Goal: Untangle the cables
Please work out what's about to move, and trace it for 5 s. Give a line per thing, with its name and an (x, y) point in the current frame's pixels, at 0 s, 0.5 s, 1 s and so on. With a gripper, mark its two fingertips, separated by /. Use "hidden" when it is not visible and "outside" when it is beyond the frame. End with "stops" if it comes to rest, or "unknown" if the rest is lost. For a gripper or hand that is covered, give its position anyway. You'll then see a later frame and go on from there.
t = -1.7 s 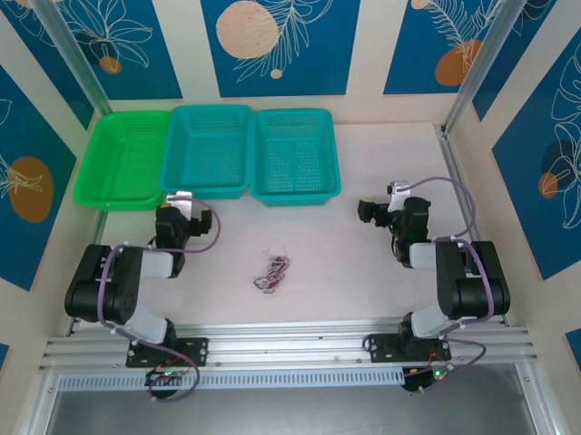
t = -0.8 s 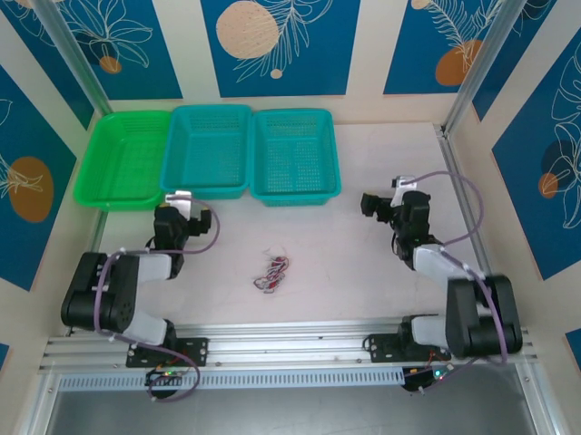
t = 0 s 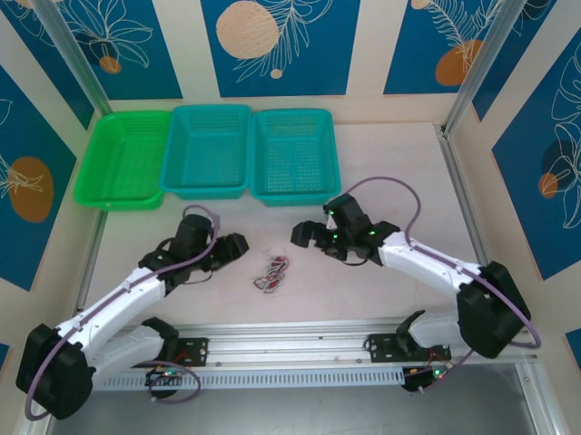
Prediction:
tangled red and purple cable bundle: (271, 274) (271, 274) (270, 273) (266, 273) (262, 272) (271, 264) (275, 261) (281, 255) (292, 245) (302, 236) (304, 234)
thin white cable: (270, 275) (270, 275) (267, 274) (261, 273) (255, 271) (254, 263) (255, 259) (261, 255) (270, 249) (280, 243) (285, 240)
thin white cable: (272, 273) (272, 273) (270, 273) (266, 273) (261, 273) (267, 263) (271, 259) (278, 253) (289, 242) (300, 231) (302, 229)
thin white cable: (273, 272) (273, 272) (271, 272) (267, 272) (262, 272) (269, 263) (273, 260) (280, 253) (291, 242) (302, 231) (304, 229)
thin black cable: (271, 273) (271, 273) (269, 273) (265, 273) (260, 274) (267, 263) (271, 259) (277, 253) (287, 244) (298, 234) (300, 232)
robot's left gripper: (233, 253)/(246, 245) (242, 285)/(252, 275) (244, 271)/(252, 262) (254, 271)/(254, 270) (234, 256)/(234, 256) (214, 257)/(214, 257) (214, 255)/(214, 255) (185, 255)/(185, 255) (199, 263)/(204, 258) (241, 225)/(253, 230) (283, 242)/(291, 252)
robot's right gripper: (295, 238)/(321, 247) (266, 250)/(291, 257) (265, 254)/(288, 260) (265, 255)/(287, 261) (307, 252)/(309, 253) (337, 242)/(347, 248) (266, 250)/(285, 243) (303, 252)/(303, 252) (322, 243)/(323, 243) (316, 228)/(316, 228) (317, 226)/(317, 226)

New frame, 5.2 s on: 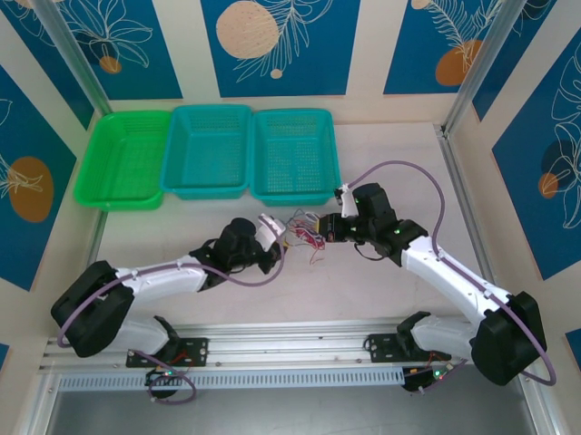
tangled red and purple cable bundle: (305, 233) (361, 238) (381, 244) (346, 252) (337, 255) (341, 257) (332, 250) (314, 237) (307, 227) (338, 226) (370, 225)
thin white cable: (287, 239) (272, 240) (249, 222) (215, 174) (183, 163) (150, 169) (136, 173) stops
thin white cable: (302, 228) (359, 235) (379, 241) (344, 249) (335, 252) (340, 254) (331, 247) (313, 234) (305, 224) (337, 223) (369, 222)
thin white cable: (304, 228) (361, 235) (382, 241) (347, 249) (338, 253) (342, 255) (333, 247) (316, 234) (308, 223) (340, 222) (371, 221)
thin black cable: (300, 231) (358, 236) (379, 241) (342, 249) (333, 253) (337, 254) (328, 248) (311, 236) (304, 226) (336, 225) (368, 224)
robot's left gripper: (287, 245)/(287, 245) (250, 228)/(250, 228) (224, 227)/(224, 227) (210, 175)/(210, 175) (147, 84)/(147, 84) (119, 140)/(133, 133) (137, 148)/(152, 134) (237, 192)/(252, 195) (284, 241)/(295, 259) (278, 243)/(278, 243) (247, 222)/(247, 222)
robot's right gripper: (319, 225)/(319, 225) (390, 228)/(390, 228) (385, 246)/(385, 246) (346, 251)/(346, 251) (347, 246)/(347, 246) (354, 252)/(354, 252) (352, 253)/(352, 253) (327, 237)/(327, 237) (311, 222)/(311, 222) (313, 220)/(313, 220) (361, 213)/(361, 213)

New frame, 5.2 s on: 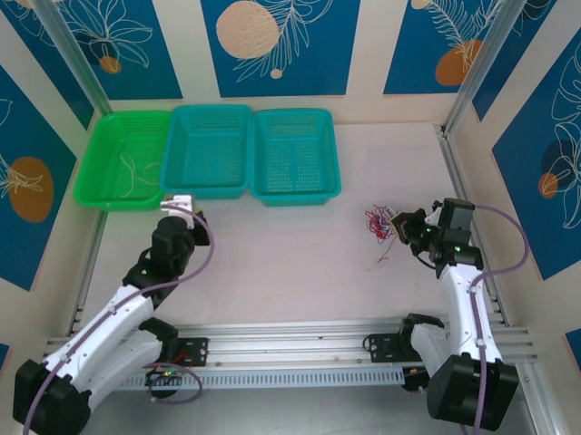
tangled red and purple cable bundle: (382, 225) (340, 214) (310, 221) (326, 233) (343, 244) (360, 256) (354, 255) (366, 252) (378, 249) stops
thin white cable: (381, 222) (340, 210) (310, 217) (306, 223) (302, 229) (298, 235) (292, 235) (258, 238) (225, 242) (183, 178) (146, 156)
thin white cable: (384, 221) (342, 209) (314, 214) (330, 227) (346, 241) (361, 255) (355, 253) (367, 251) (379, 250) stops
thin black cable: (381, 224) (339, 213) (307, 223) (323, 234) (340, 246) (356, 257) (350, 256) (361, 253) (373, 249) stops
robot's left gripper: (198, 211)/(198, 211) (240, 222)/(249, 229) (270, 223)/(287, 252) (288, 223)/(297, 238) (278, 220)/(279, 220) (267, 227)/(267, 227) (259, 225)/(259, 225) (199, 219)/(199, 219) (176, 225)/(176, 225) (161, 162)/(161, 162) (110, 91)/(111, 91)
robot's right gripper: (392, 220)/(392, 220) (356, 207)/(356, 207) (322, 209)/(322, 209) (313, 209)/(313, 209) (351, 205)/(351, 205) (364, 245)/(373, 254) (354, 236)/(372, 246) (382, 240)/(390, 248) (402, 237)/(405, 241) (379, 230)/(384, 235) (379, 229)/(385, 235)

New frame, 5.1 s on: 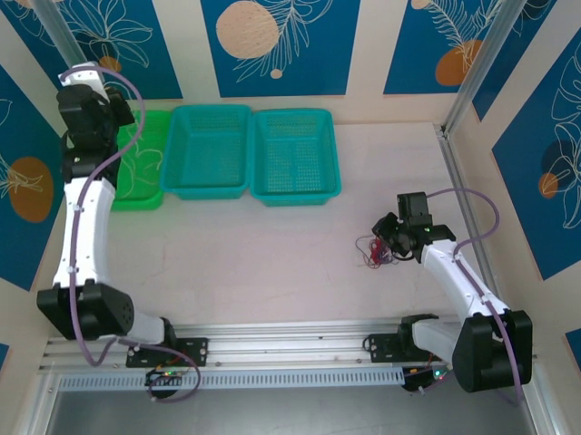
tangled red and purple cable bundle: (378, 251) (378, 251) (378, 251) (378, 251) (366, 252) (354, 253) (348, 253) (367, 248) (390, 251) (382, 251) (372, 249)
thin white cable: (142, 154) (137, 167) (141, 174) (141, 176) (141, 176) (141, 176) (141, 176) (141, 176) (141, 176) hidden hidden
thin white cable: (380, 251) (380, 251) (380, 251) (380, 251) (367, 252) (353, 253) (345, 254) (321, 244) (262, 233) (219, 198) (186, 172)
thin black cable: (374, 250) (374, 250) (374, 250) (374, 250) (363, 252) (351, 253) (345, 253) (366, 249) (390, 249) (382, 249) (373, 248)
robot's left gripper: (107, 92)/(107, 92) (100, 133)/(114, 128) (115, 137)/(131, 126) (241, 189)/(257, 188) (291, 239)/(308, 243) (306, 253)/(322, 252) (316, 261)/(327, 259) (297, 242)/(297, 242) (233, 224)/(233, 224) (203, 198)/(203, 198) (122, 124)/(122, 124)
robot's right gripper: (379, 229)/(385, 235) (375, 231)/(382, 237) (375, 231)/(383, 238) (383, 235)/(397, 248) (377, 247)/(378, 247) (359, 250)/(359, 250) (354, 248)/(354, 249) (375, 245)/(378, 247) (408, 247)/(410, 251) (370, 227)/(383, 243) (362, 210)/(377, 225)

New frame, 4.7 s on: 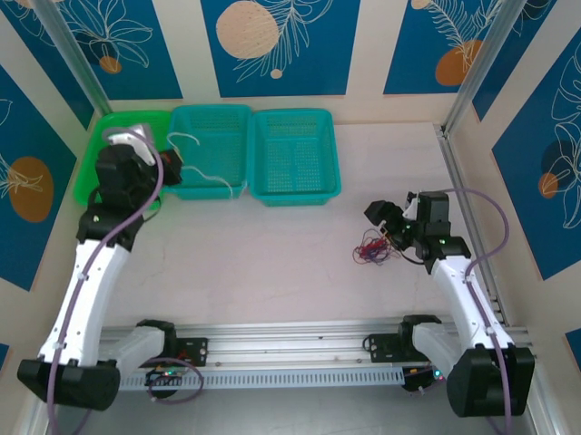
tangled red and purple cable bundle: (372, 249) (372, 249) (372, 249) (372, 249) (372, 249) (371, 250) (357, 231) (340, 221) (353, 224) (375, 228) (373, 235)
thin white cable: (202, 169) (172, 174) (142, 180) (126, 183) stops
thin black cable: (373, 248) (373, 248) (373, 248) (373, 248) (373, 248) (371, 248) (354, 236) (332, 229) (327, 229) (327, 230) (317, 233)
robot's left gripper: (175, 154)/(175, 154) (82, 117)/(82, 117) (93, 161)/(104, 151) (98, 149)/(110, 135) (217, 189)/(231, 185) (283, 243)/(297, 247) (273, 228)/(292, 231) (295, 238)/(309, 234) (310, 237)/(317, 232) (290, 228)/(290, 228) (226, 229)/(226, 229)
robot's right gripper: (367, 212)/(381, 228) (362, 214)/(377, 229) (362, 217)/(378, 231) (362, 217)/(377, 231) (371, 228)/(386, 246) (371, 245)/(381, 258) (363, 228)/(363, 228) (342, 220)/(342, 220) (334, 213)/(334, 213) (385, 216)/(385, 217) (411, 232)/(411, 233)

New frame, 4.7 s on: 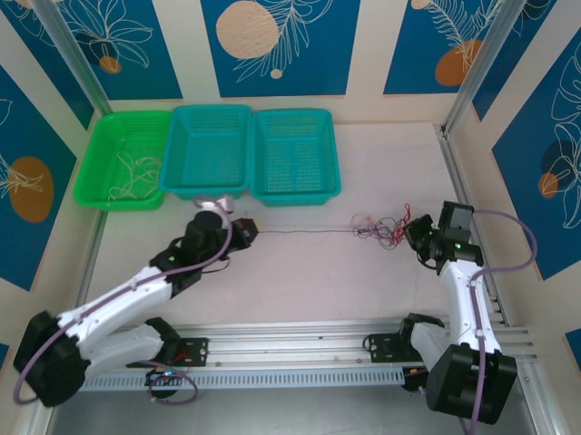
tangled red and purple cable bundle: (384, 229) (365, 239) (346, 249) (342, 255) (389, 239) (384, 222) (365, 205) (347, 205) (339, 211) (364, 209) (394, 225)
thin black cable: (327, 231) (311, 234) (295, 236) (290, 239) (289, 238) (290, 232) (292, 226) (298, 227) (301, 232) (283, 227) (235, 205)
robot's left gripper: (257, 223)/(257, 223) (227, 232)/(227, 232) (235, 236)/(235, 236) (232, 239)/(232, 239) (185, 237)/(185, 237) (184, 249)/(185, 248) (214, 230)/(225, 231) (294, 225)/(304, 244) (304, 207)/(308, 213) (276, 199)/(276, 199) (226, 184)/(226, 184)
robot's right gripper: (407, 229)/(407, 229) (391, 231)/(395, 236) (354, 229)/(365, 235) (334, 244)/(343, 248) (391, 226)/(393, 227) (403, 214)/(404, 216) (369, 188)/(370, 189) (347, 192)/(348, 192) (333, 198)/(334, 198) (385, 195)/(386, 196) (403, 212)/(403, 214)

